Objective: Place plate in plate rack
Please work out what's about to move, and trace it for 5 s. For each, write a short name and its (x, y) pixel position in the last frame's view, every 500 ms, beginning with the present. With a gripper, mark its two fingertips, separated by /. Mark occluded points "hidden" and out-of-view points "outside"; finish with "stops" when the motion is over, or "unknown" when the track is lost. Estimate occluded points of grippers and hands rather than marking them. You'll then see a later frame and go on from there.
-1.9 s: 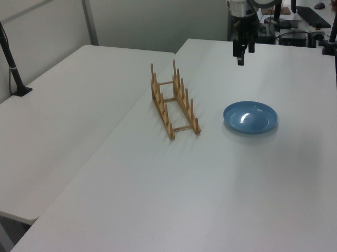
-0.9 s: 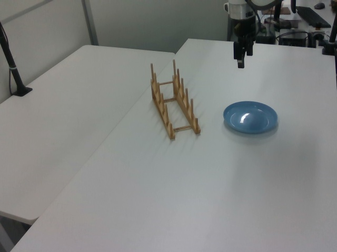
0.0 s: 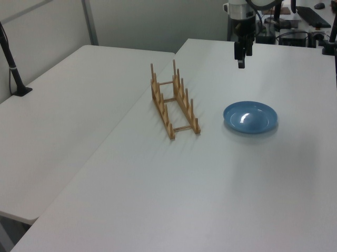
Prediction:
blue plate: (250, 117) (250, 117) (250, 117) (250, 117) (251, 118) (251, 118) (246, 118) (244, 117) (239, 96) (223, 64) (202, 57)
gripper: (249, 56)/(242, 68) (248, 65)/(242, 77) (245, 86)/(240, 96) (242, 93)/(238, 101) (244, 101)/(243, 107) (244, 104)/(245, 108) (244, 107)/(244, 110) (242, 106)/(242, 107) (238, 82)/(238, 83) (225, 47)/(225, 48) (207, 36)/(207, 37)

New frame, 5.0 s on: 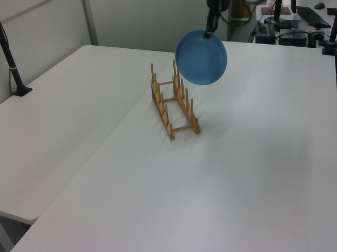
blue plate: (201, 57) (187, 69) (180, 81) (178, 92) (179, 94) (179, 97) (178, 96) (180, 94) (183, 90) (184, 90) (185, 98)
gripper: (207, 36)/(207, 37) (195, 44)/(195, 45) (186, 58)/(186, 59) (183, 66)/(183, 67) (183, 69)/(183, 70) (182, 71)/(182, 73) (182, 70)/(182, 71) (186, 68)/(186, 70) (190, 65)/(190, 66) (191, 65)/(190, 66) (191, 73)/(191, 75)

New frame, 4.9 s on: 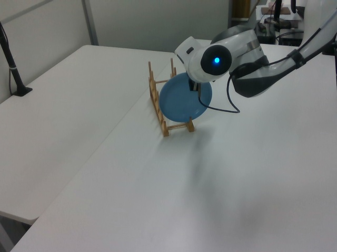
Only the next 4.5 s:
blue plate: (185, 97) (182, 101) (178, 103) (174, 105) stops
gripper: (191, 72)/(191, 73) (189, 75)/(189, 76) (186, 79)/(186, 80) (183, 80)/(182, 82) (181, 79)/(180, 83) (181, 77)/(180, 82) (181, 74)/(179, 81) (181, 68)/(177, 78) (184, 74)/(177, 86) (209, 69)/(195, 80)

